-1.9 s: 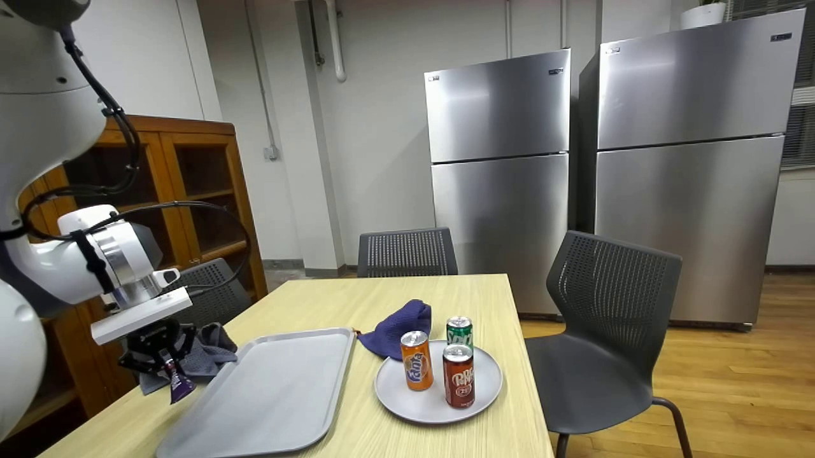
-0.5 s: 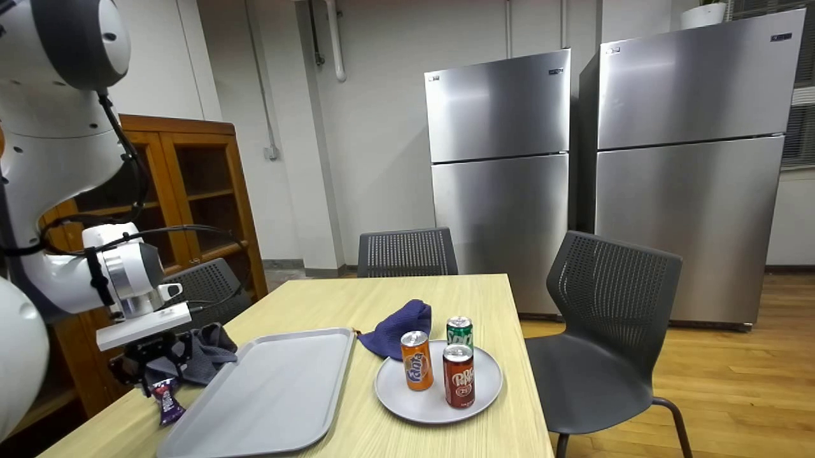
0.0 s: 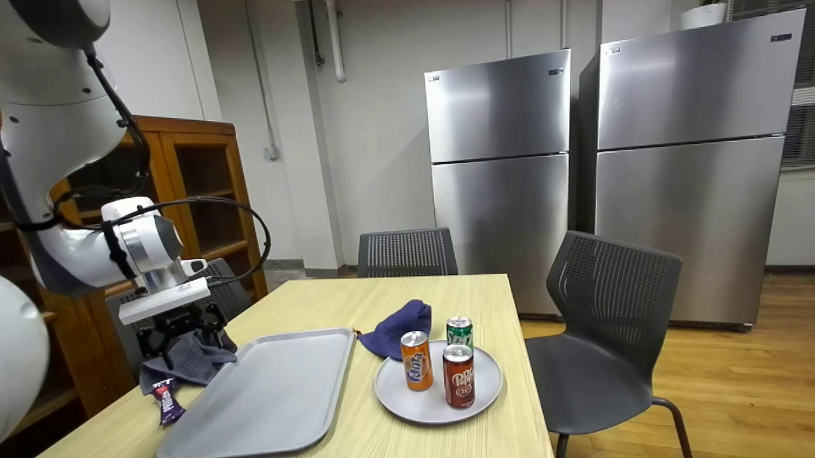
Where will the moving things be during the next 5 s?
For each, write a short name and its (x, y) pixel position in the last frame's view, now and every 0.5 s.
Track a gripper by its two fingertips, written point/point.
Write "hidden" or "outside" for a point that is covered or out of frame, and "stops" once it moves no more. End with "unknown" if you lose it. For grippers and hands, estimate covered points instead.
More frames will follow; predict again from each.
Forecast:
gripper: (219, 346)/(174, 367) (255, 332)/(213, 351) (291, 331)/(250, 347) (314, 333)/(274, 349) (315, 335)/(275, 350) (348, 334)/(312, 338) (369, 342)/(338, 336) (385, 349)/(358, 338) (404, 354)/(380, 342) (416, 351)/(394, 338) (424, 353)/(401, 340)

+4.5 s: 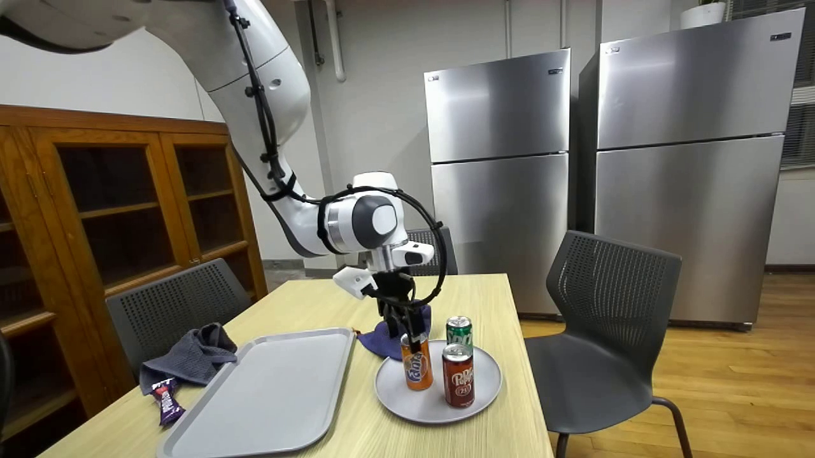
orange Fanta can: (416, 361) (416, 361) (416, 361) (416, 361) (416, 361) (416, 361) (415, 357) (400, 339) (369, 327) (325, 329) (286, 333)
gripper: (417, 351)/(395, 338) (424, 353)/(401, 340) (424, 352)/(402, 339) (424, 352)/(402, 339) (424, 354)/(401, 341) (424, 353)/(402, 340) (422, 353)/(407, 344) (415, 330)/(397, 322) (381, 317)/(362, 311) (336, 319)/(316, 314) (298, 324)/(275, 321)

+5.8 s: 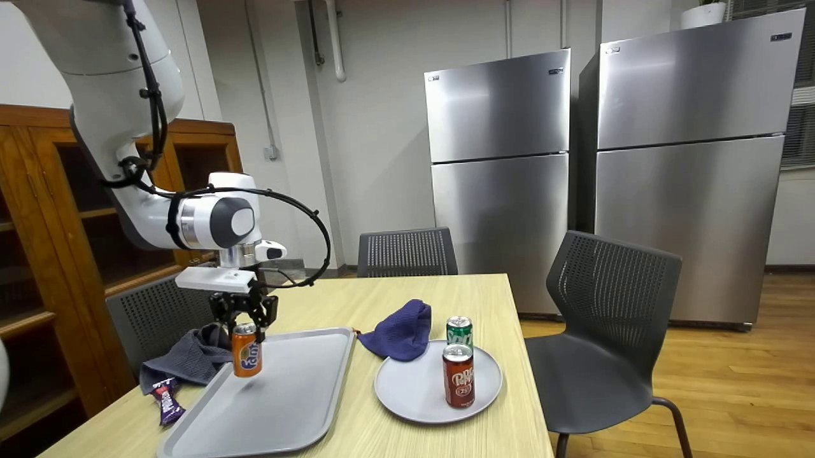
gripper: (261, 340)/(236, 338) (259, 350)/(233, 350) (263, 348)/(237, 349) (264, 348)/(238, 349) (265, 347)/(239, 349) (272, 343)/(232, 345) (275, 331)/(237, 334) (298, 312)/(262, 314) (337, 307)/(302, 306) (376, 310)/(343, 306) (417, 311)/(383, 305)

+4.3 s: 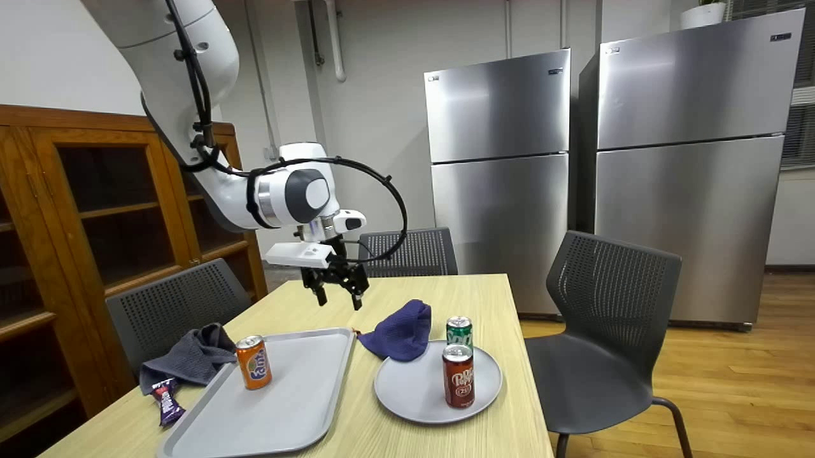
gripper: (359, 307)/(325, 305) (399, 311)/(366, 306) (433, 311)/(399, 305) (445, 315)/(411, 309) (445, 318)/(412, 311) (453, 322)/(420, 314) (460, 329)/(428, 320) (472, 329)/(441, 321) (474, 330)/(443, 321) (474, 337)/(444, 328) (475, 339)/(450, 331)

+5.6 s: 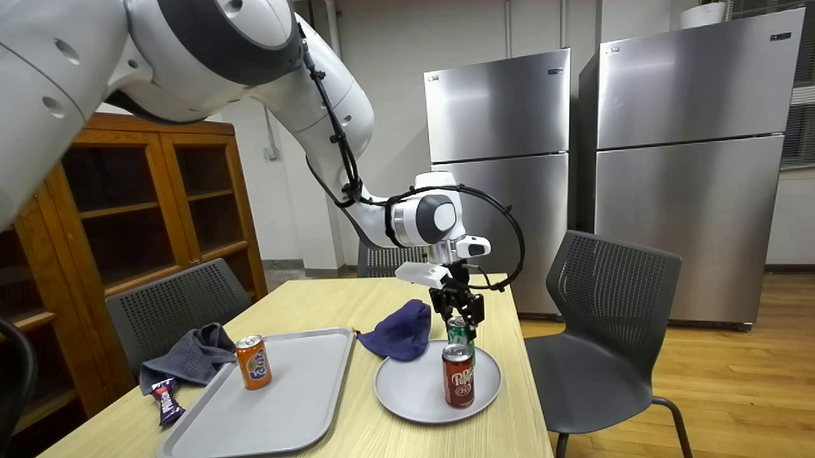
green Sprite can: (461, 343) (459, 320) (440, 310) (411, 311) (381, 315) (351, 319) (325, 325) (313, 336) (311, 347) stops
gripper: (473, 339)/(453, 333) (472, 316)/(452, 311) (455, 306)/(435, 301) (422, 306)/(402, 301) (389, 311)/(369, 307) (363, 313)/(343, 310) (335, 317)/(316, 315) (323, 329)/(306, 325) (321, 342)/(305, 337) stops

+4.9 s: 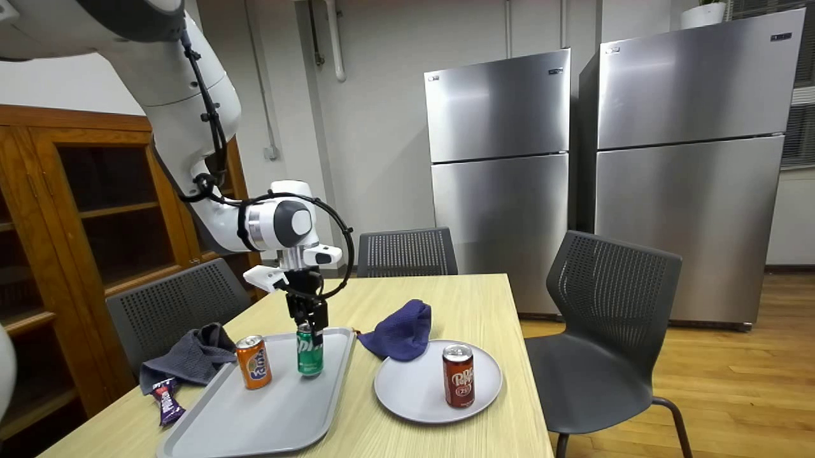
gripper: (319, 344)/(305, 337) (320, 345)/(306, 339) (324, 341)/(303, 331) (332, 318)/(307, 311) (352, 300)/(326, 293) (378, 292)/(352, 283) (391, 292)/(365, 283) (404, 293)/(373, 285) (437, 299)/(397, 296) (462, 317)/(416, 315) (469, 325)/(423, 322)

